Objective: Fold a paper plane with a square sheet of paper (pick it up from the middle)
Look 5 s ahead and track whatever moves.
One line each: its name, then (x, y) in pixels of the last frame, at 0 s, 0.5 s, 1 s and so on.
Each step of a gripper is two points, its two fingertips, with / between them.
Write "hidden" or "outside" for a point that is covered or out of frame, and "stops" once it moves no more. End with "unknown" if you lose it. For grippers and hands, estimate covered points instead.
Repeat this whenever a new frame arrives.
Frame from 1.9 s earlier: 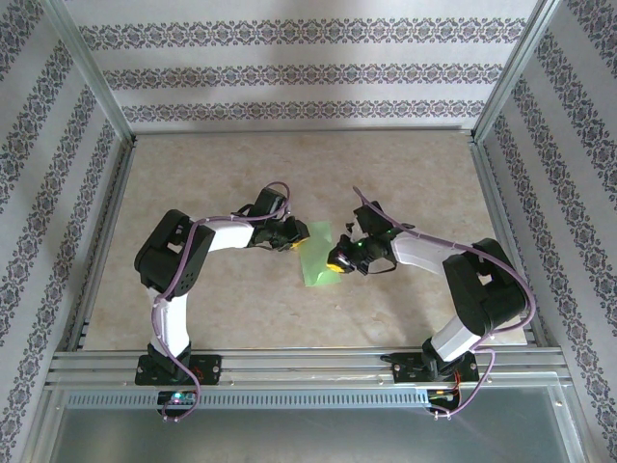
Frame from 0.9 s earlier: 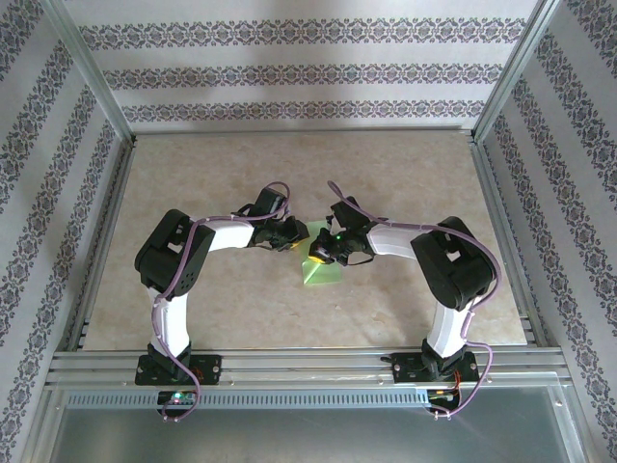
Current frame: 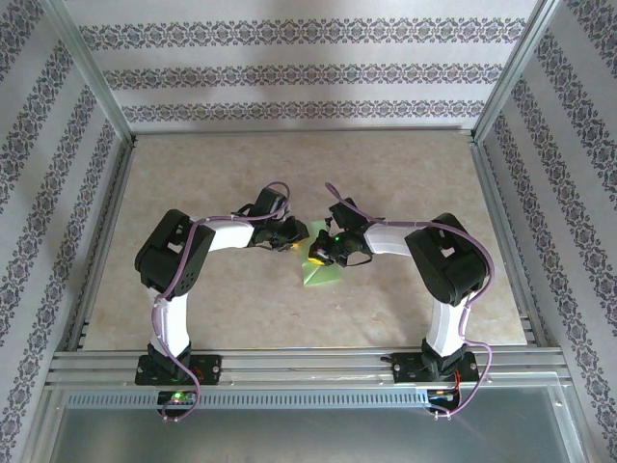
robot's left gripper: (303, 240)/(307, 238) (303, 240)/(307, 238) (303, 240)/(307, 238) (303, 240)/(307, 238) (303, 240)/(307, 238) (303, 240)/(307, 238) (282, 226)/(288, 222) (283, 231)/(288, 227) (301, 251)/(303, 249) (303, 257)/(303, 257) (302, 258)/(302, 257)

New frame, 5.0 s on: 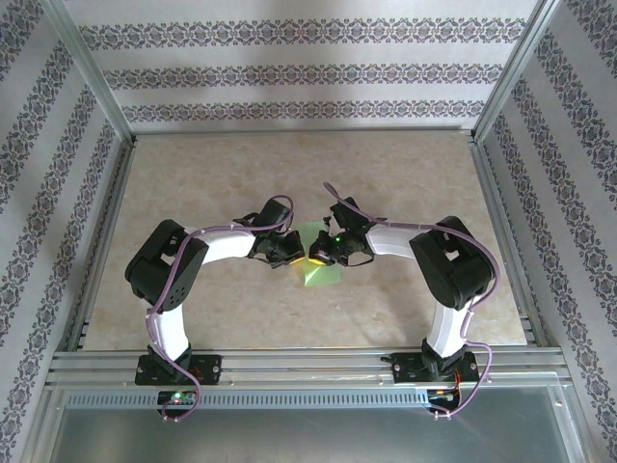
robot's left gripper: (302, 258)/(302, 257) (302, 257)/(302, 257) (306, 251)/(307, 250) (313, 274)/(316, 273) (311, 277)/(313, 276) (309, 278)/(311, 278) stops
robot's right gripper: (310, 258)/(310, 259) (319, 254)/(319, 254) (324, 258)/(324, 258) (324, 258)/(324, 258) (324, 258)/(324, 258) (324, 258)/(324, 258) (324, 258)/(324, 258) (324, 258)/(324, 258) (324, 257)/(324, 257) (322, 245)/(324, 246) (314, 263)/(314, 263)

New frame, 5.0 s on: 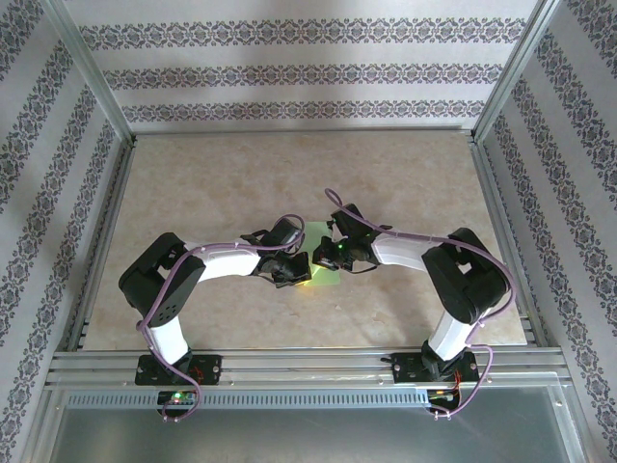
robot's left gripper: (308, 279)/(308, 279) (308, 279)/(308, 279) (309, 278)/(310, 278) (307, 281)/(308, 281) (303, 276)/(303, 276) (307, 275)/(307, 275) (305, 276)/(306, 276) (305, 276)/(305, 276) (307, 260)/(308, 260) (307, 263)/(308, 263) (306, 265)/(306, 265)
robot's right gripper: (314, 263)/(314, 263) (315, 266)/(315, 266) (316, 268)/(316, 268) (315, 268)/(316, 268) (315, 268)/(315, 268) (313, 266)/(314, 267) (319, 255)/(321, 256) (315, 253)/(318, 254) (314, 253)/(317, 255) (313, 253)/(316, 255) (313, 247)/(315, 249)

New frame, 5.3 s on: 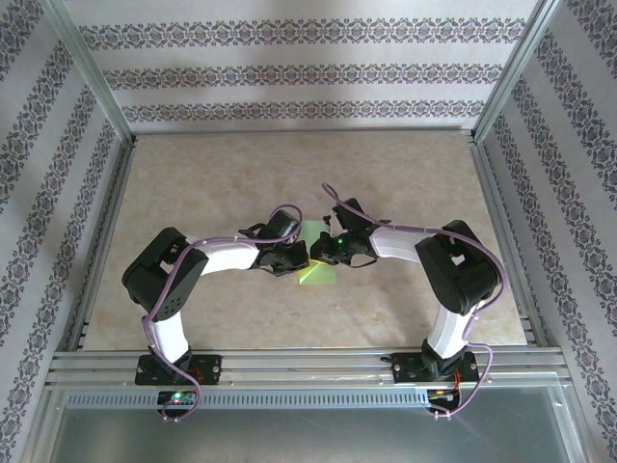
robot's left gripper: (306, 265)/(306, 265) (306, 265)/(306, 265) (306, 264)/(306, 264) (306, 264)/(306, 264) (307, 264)/(308, 264) (317, 261)/(318, 261) (314, 267)/(315, 267) (311, 270)/(311, 270) (306, 277)/(306, 277) (297, 283)/(297, 283) (302, 259)/(303, 259)
robot's right gripper: (311, 257)/(313, 258) (314, 262)/(315, 262) (334, 247)/(335, 248) (328, 245)/(329, 246) (324, 255)/(324, 255) (324, 255)/(325, 255) (325, 255)/(326, 255) (325, 255)/(326, 255) (325, 255)/(326, 255) (325, 255)/(326, 255) (320, 240)/(326, 243)

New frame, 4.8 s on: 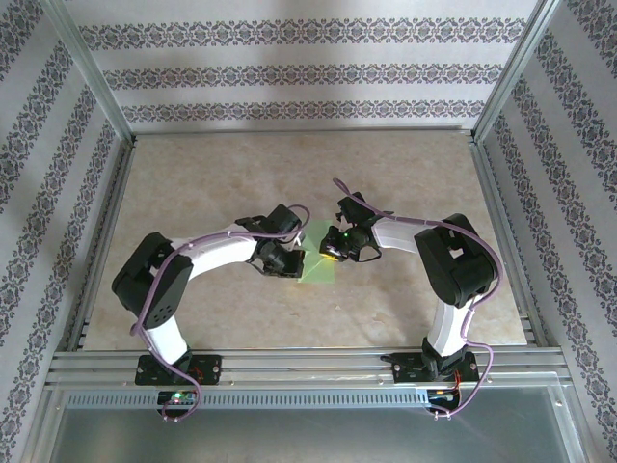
robot's left gripper: (299, 276)/(299, 276) (307, 248)/(309, 247) (302, 249)/(302, 249) (299, 251)/(300, 251) (299, 251)/(299, 251) (299, 252)/(299, 252) (299, 252)/(299, 252) (299, 252)/(299, 252) (299, 252)/(299, 252) (299, 252)/(299, 252) (286, 239)/(293, 236)
robot's right gripper: (323, 253)/(325, 255) (328, 233)/(337, 239) (325, 242)/(333, 249) (325, 250)/(333, 257) (323, 251)/(331, 257) (319, 250)/(326, 256) (320, 252)/(327, 258) (320, 251)/(325, 255) (316, 257)/(321, 261) (315, 256)/(318, 258) (316, 255)/(317, 256)

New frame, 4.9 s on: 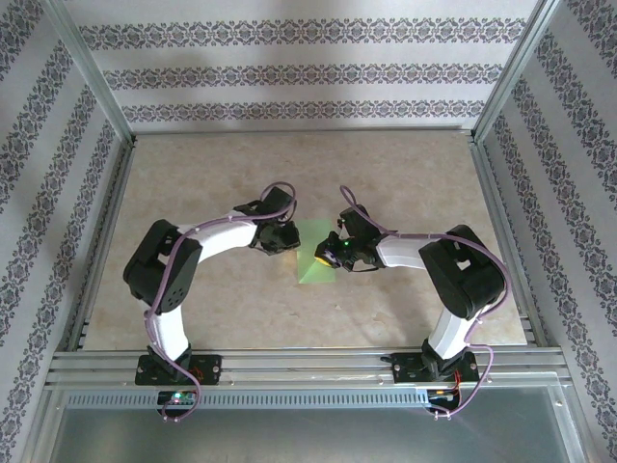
green folded paper: (315, 251) (317, 232) (311, 211) (311, 207) (305, 208) (295, 206) hidden (276, 231) stops
robot's left gripper: (291, 246)/(295, 245) (278, 235)/(295, 223) (298, 227)/(309, 211) (306, 219)/(309, 213) (305, 221)/(305, 221) (286, 214)/(286, 214) (265, 221)/(265, 222) (281, 239)/(291, 243) (258, 224)/(281, 220) (205, 247)/(232, 228) (210, 244)/(235, 225)
robot's right gripper: (316, 256)/(317, 258) (319, 225)/(319, 226) (315, 208)/(316, 209) (316, 209)/(317, 211) (329, 206)/(333, 214) (358, 201)/(374, 211) (369, 205)/(392, 216) (374, 212)/(397, 226) (347, 226)/(367, 235) (267, 244)/(285, 246) (264, 244)/(281, 246)

